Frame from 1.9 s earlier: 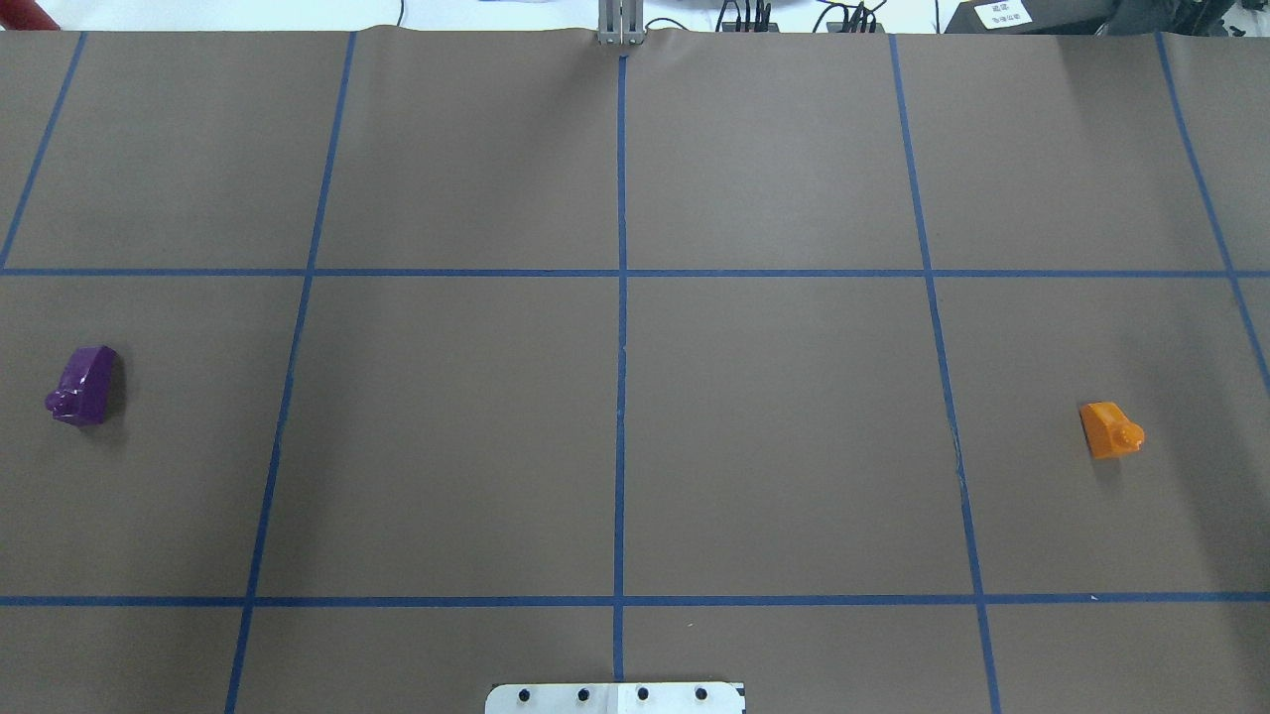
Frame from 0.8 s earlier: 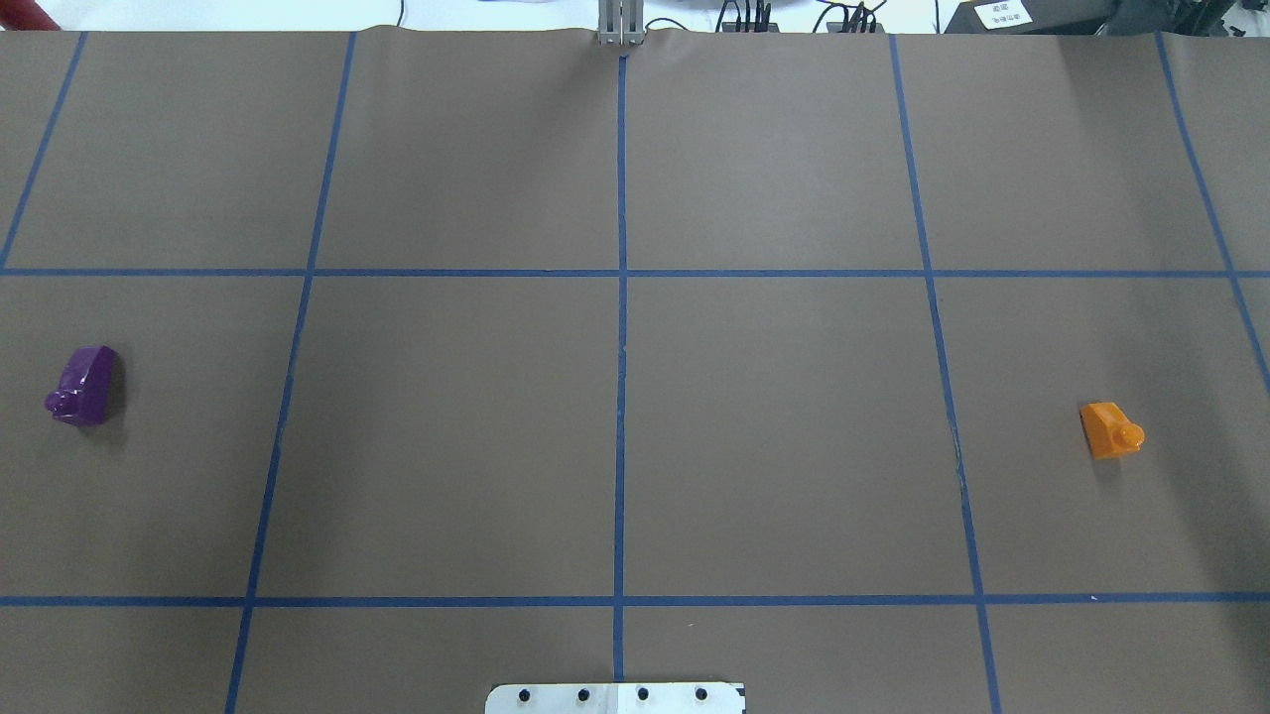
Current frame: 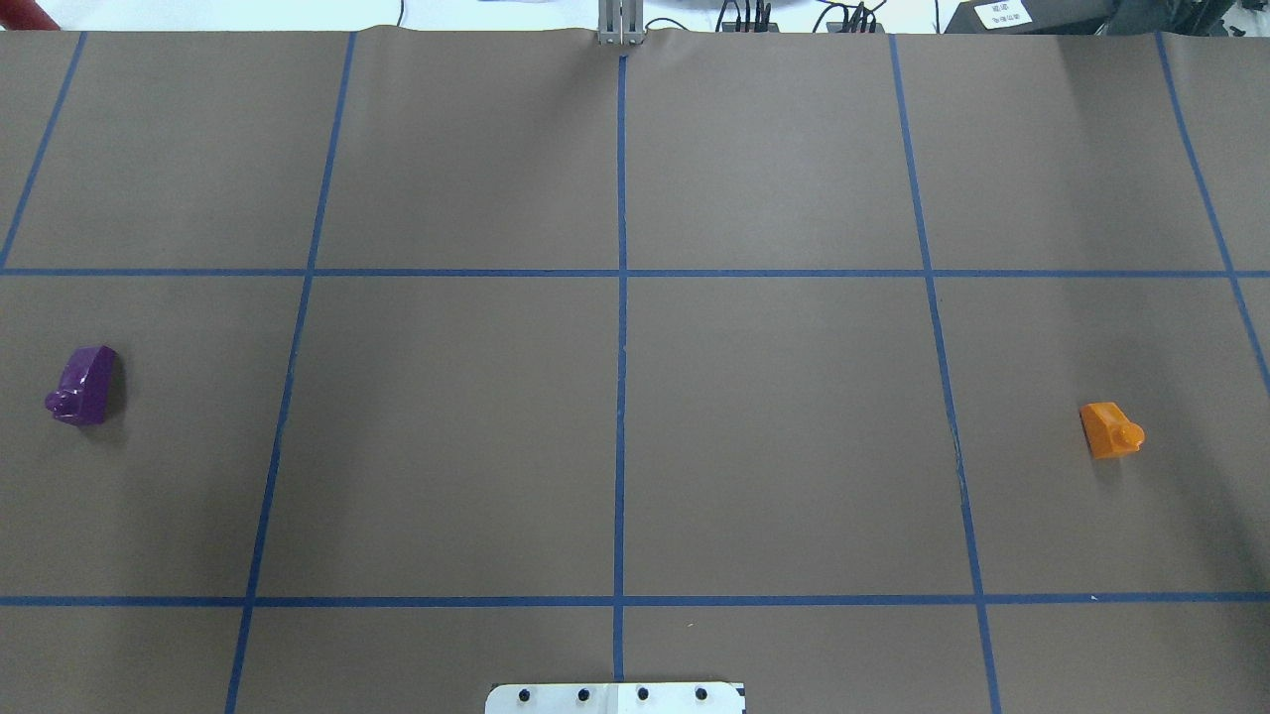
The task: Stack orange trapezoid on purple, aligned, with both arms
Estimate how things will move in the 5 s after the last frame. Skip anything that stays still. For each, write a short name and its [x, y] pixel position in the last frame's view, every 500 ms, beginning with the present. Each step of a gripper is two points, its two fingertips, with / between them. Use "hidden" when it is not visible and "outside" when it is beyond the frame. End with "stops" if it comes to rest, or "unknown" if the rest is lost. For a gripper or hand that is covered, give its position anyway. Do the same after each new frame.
purple trapezoid block: [81, 385] [81, 385] [81, 385] [81, 385] [80, 385] [112, 366] [255, 340] [382, 351] [543, 383] [615, 401] [615, 406]
robot's left gripper: outside outside/[47, 351] [18, 370]/[93, 370] [38, 383]/[107, 385] [68, 390]/[101, 391] [102, 372]/[129, 375] [230, 335]/[255, 339] [426, 367]/[453, 370] [573, 396]/[601, 397] [604, 407]/[632, 409] [605, 412]/[632, 413]

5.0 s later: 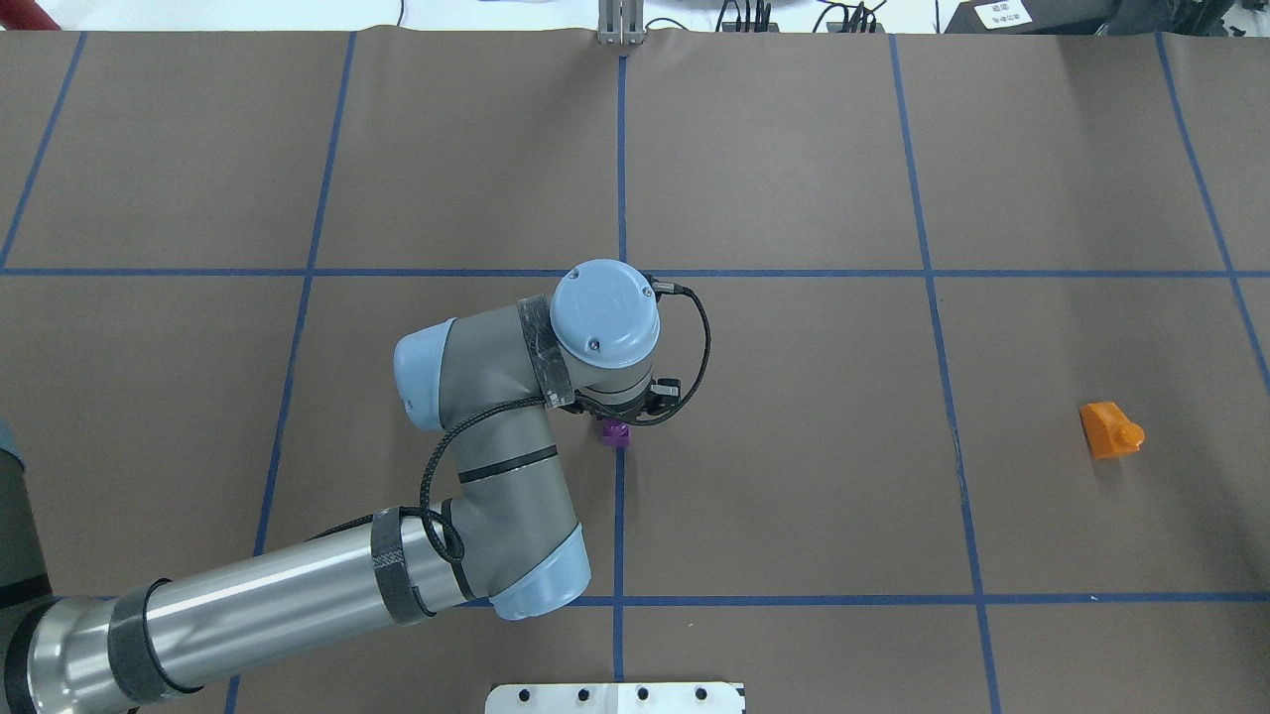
orange trapezoid block: [1111, 428] [1111, 428] [1111, 428] [1111, 428] [1111, 429] [1110, 430] [1108, 432] [1049, 424] [925, 407] [801, 389] [686, 397]
robot's left gripper: [605, 413]/[632, 414] [597, 418]/[643, 421] [577, 406]/[653, 409] [449, 388]/[531, 404] [242, 336]/[321, 368] [193, 321]/[270, 356] [195, 321]/[273, 355] [194, 323]/[272, 356] [136, 348]/[220, 375] [4, 314]/[87, 351] outside
robot's right gripper: outside outside [1268, 329]/outside [1170, 351]/[1239, 344] [1091, 386]/[1165, 381] [1084, 417]/[1154, 411] [1091, 438]/[1130, 434] [1084, 439]/[1109, 436] [983, 383]/[1010, 381] [800, 378]/[828, 379] [659, 400]/[688, 401]

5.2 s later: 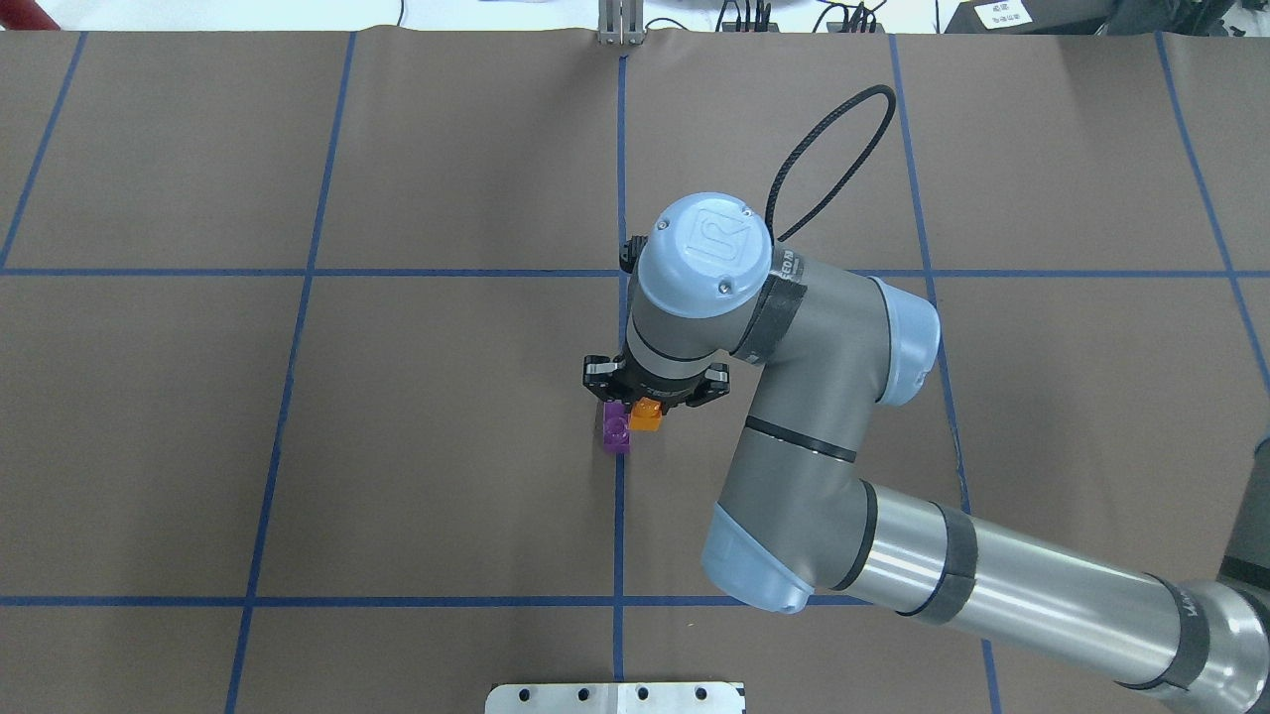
orange trapezoid block: [647, 403] [619, 412] [617, 410] [618, 408] [619, 407] [619, 411] stops
robot's right gripper: [630, 406]/[660, 407] [600, 419]/[629, 420] [600, 416]/[629, 417] [603, 412]/[632, 413] [602, 412]/[631, 413] [603, 415]/[632, 415] [602, 421]/[631, 421] [601, 428]/[629, 428] [603, 430]/[633, 429] [580, 417]/[657, 414] [614, 341]/[695, 341]

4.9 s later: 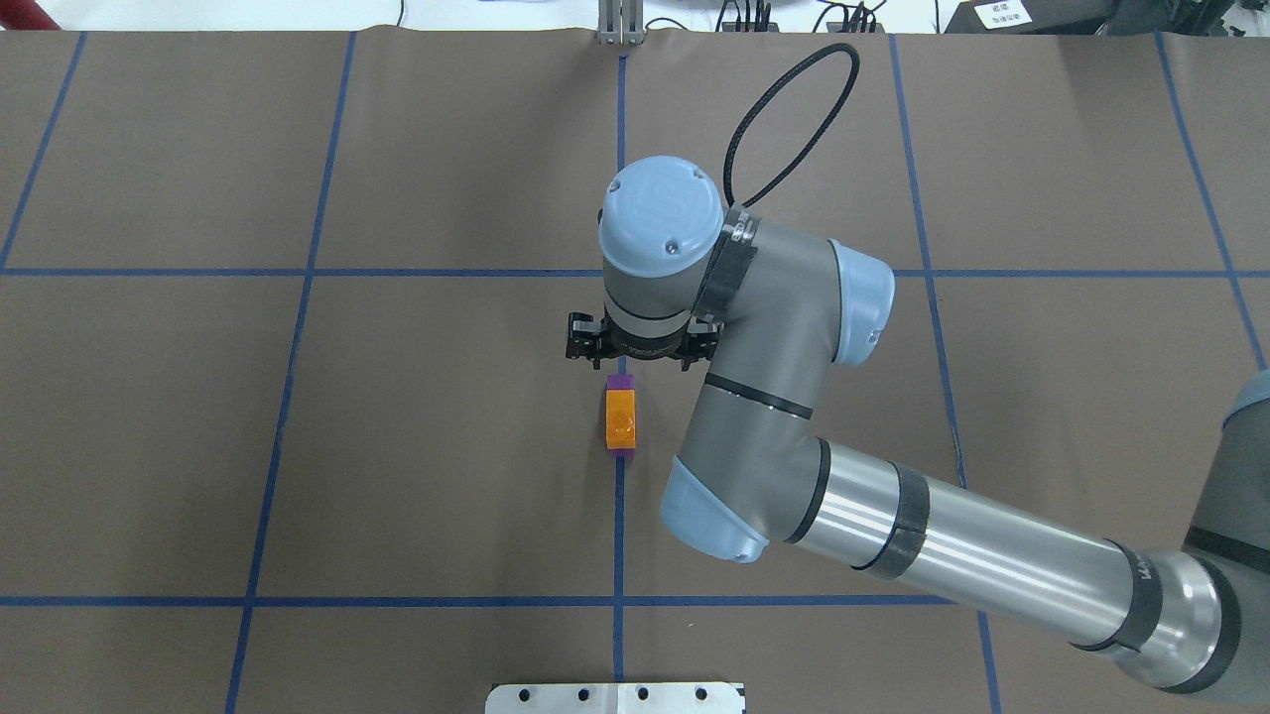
robot's right gripper: [601, 359]/[681, 360] [735, 281]/[816, 274] [1006, 221]/[1082, 203] outside outside outside outside outside stops

